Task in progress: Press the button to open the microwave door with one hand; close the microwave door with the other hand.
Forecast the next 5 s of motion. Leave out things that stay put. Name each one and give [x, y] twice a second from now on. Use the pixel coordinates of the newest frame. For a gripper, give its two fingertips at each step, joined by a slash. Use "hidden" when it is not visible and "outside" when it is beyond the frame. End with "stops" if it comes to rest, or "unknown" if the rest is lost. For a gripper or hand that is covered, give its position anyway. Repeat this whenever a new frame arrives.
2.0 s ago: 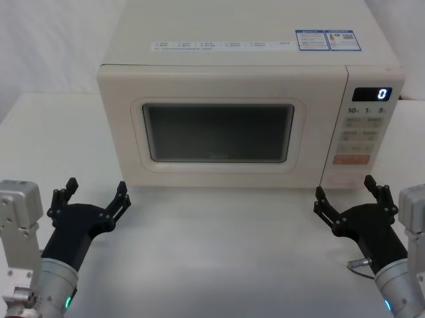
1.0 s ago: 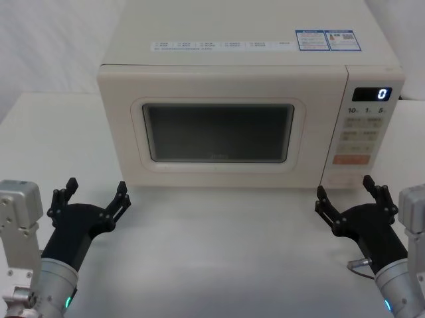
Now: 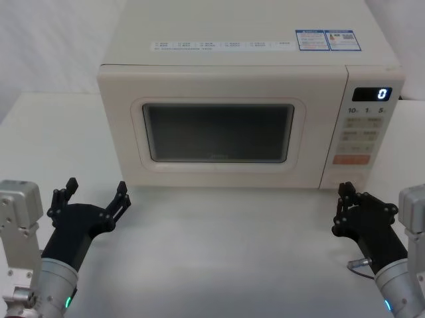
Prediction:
cream microwave door with window: [222, 125] [222, 125] [222, 125] [222, 125] [222, 125] [222, 125] [222, 125] [222, 125] [222, 125] [221, 124] [206, 141]
right gripper: [342, 184]/[348, 184] [344, 184]/[347, 184] [344, 184]/[347, 184] [341, 173]/[344, 172] [342, 175]/[345, 174] [338, 181]/[342, 181] [342, 180]/[346, 180] [343, 178]/[346, 177] [341, 175]/[345, 174] [339, 174]/[343, 173] [337, 173]/[341, 172]

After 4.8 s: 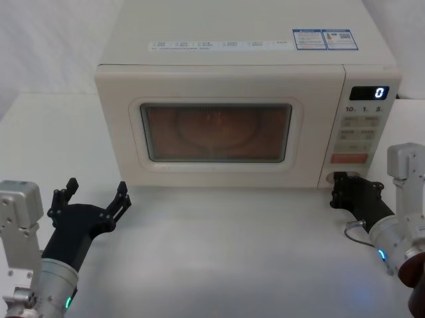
cream microwave door with window: [220, 124] [186, 168] [153, 200] [135, 194] stops
right gripper: [337, 173]/[341, 172] [337, 173]/[341, 172] [338, 174]/[341, 173] [341, 178]/[345, 177] [353, 176]/[356, 176] [374, 169]/[377, 169] [393, 164]/[396, 163] [411, 158]/[414, 158] [419, 155]/[424, 154] [412, 155]/[424, 152] [405, 155]/[424, 149]

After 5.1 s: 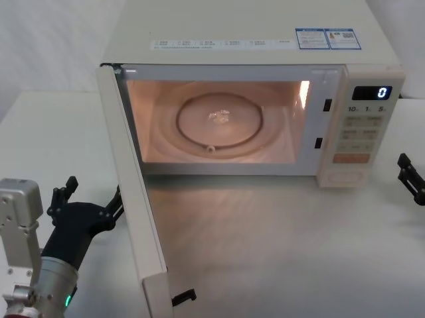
cream microwave door with window: [137, 195] [137, 195] [137, 195] [137, 195] [137, 195] [137, 195] [137, 195] [137, 195] [137, 195] [159, 201] [195, 187]
left gripper: [73, 178]/[122, 181] [73, 179]/[122, 183] [74, 180]/[121, 184] [82, 180]/[113, 182] [92, 182]/[102, 183] [95, 183]/[100, 184] [80, 177]/[83, 178] [75, 168]/[79, 169] [86, 159]/[90, 161] [115, 154]/[119, 157] [161, 147]/[165, 151]

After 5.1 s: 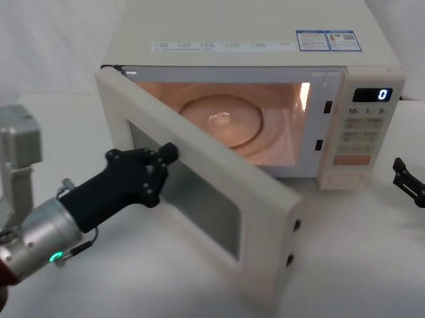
cream microwave door with window: [203, 183] [220, 158] [223, 149] [224, 138] [224, 132] [222, 127] stops
left gripper: [171, 146]/[175, 149] [214, 134]/[217, 136] [253, 129]/[256, 131] [256, 111]/[260, 113] [260, 98]/[264, 100] [262, 90]/[266, 92] [263, 88]/[267, 90] [271, 94]/[275, 96] [256, 112]/[260, 114] [195, 135]/[199, 137] [126, 144]/[130, 145]

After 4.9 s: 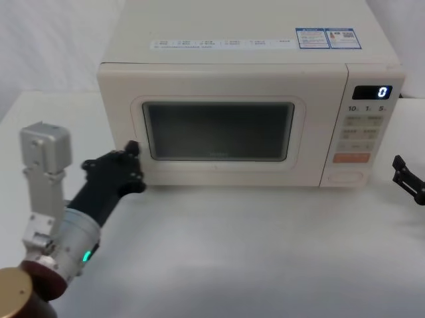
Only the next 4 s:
left gripper: [132, 142]/[136, 143] [104, 154]/[108, 155] [88, 162]/[92, 163] [90, 166]/[94, 167] [90, 171]/[94, 171] [90, 173]/[94, 173] [87, 171]/[99, 172] [78, 167]/[109, 170] [70, 167]/[116, 171]

